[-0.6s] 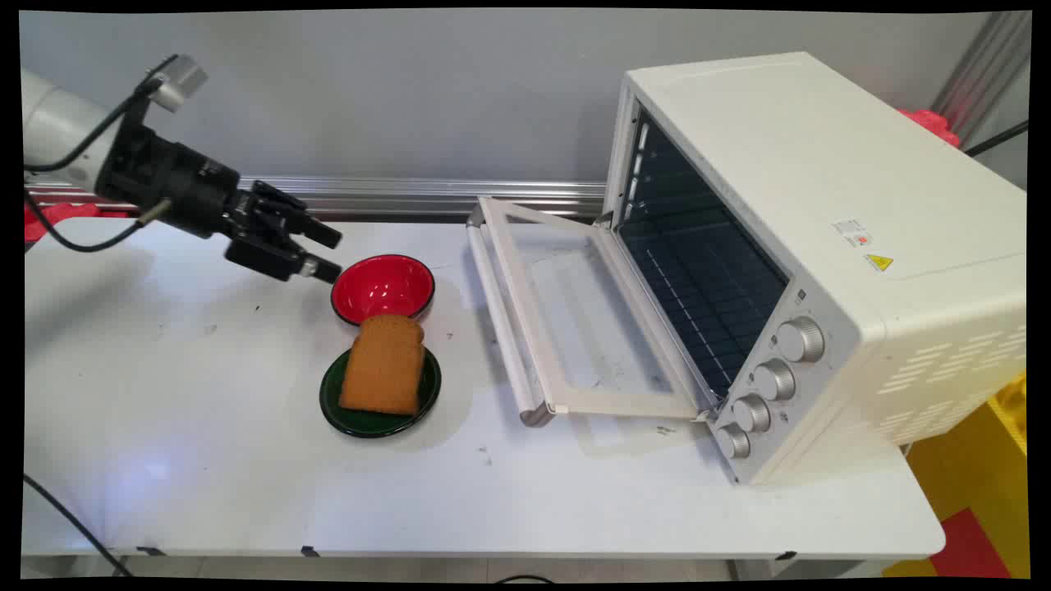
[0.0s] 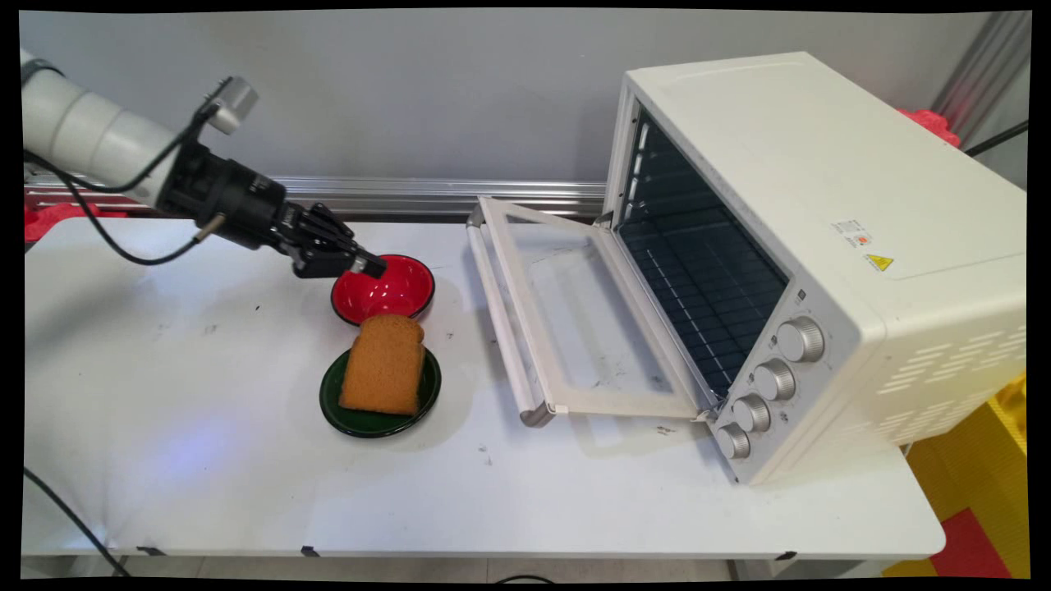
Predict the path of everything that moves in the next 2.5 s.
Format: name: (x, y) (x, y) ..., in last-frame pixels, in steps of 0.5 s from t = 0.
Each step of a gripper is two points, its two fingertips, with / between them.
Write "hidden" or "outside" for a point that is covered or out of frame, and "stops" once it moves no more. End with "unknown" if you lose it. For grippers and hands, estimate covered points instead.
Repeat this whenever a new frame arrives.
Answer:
white oven door with glass window: (581, 314) (581, 314) (581, 314) (581, 314) (584, 310) (592, 295)
black robot gripper: (383, 264)/(383, 271) (435, 294)/(433, 300) (471, 314)/(468, 321) (493, 325)/(491, 332) (514, 322)/(512, 329) (539, 300)/(537, 307)

